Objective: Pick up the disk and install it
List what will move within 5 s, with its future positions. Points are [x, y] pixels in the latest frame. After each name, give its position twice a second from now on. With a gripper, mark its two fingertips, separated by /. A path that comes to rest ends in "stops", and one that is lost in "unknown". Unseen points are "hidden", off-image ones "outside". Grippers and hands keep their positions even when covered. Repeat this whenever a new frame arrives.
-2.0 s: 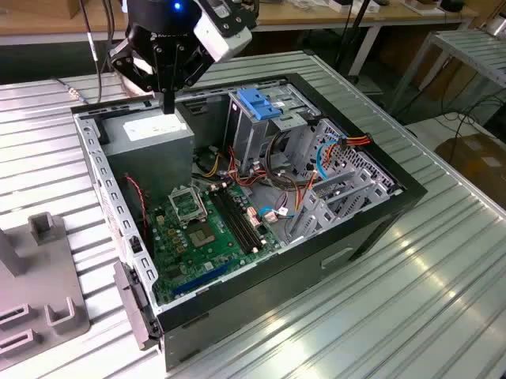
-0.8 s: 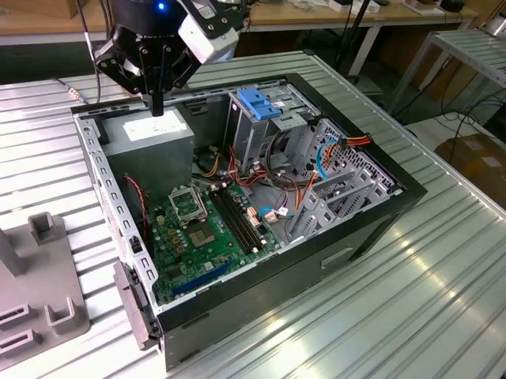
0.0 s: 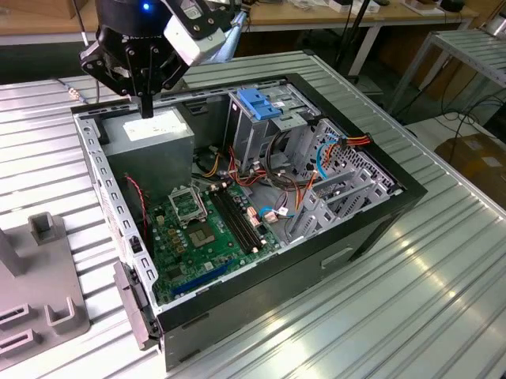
gripper: [150, 118]/[150, 118] [143, 119]/[143, 119] [136, 121]/[136, 121] [125, 123]/[125, 123] [112, 126]/[111, 126] [96, 129]/[96, 129] [76, 131]/[75, 131] [56, 134]/[56, 134] [34, 138]/[34, 138] [0, 145]/[0, 145] outside

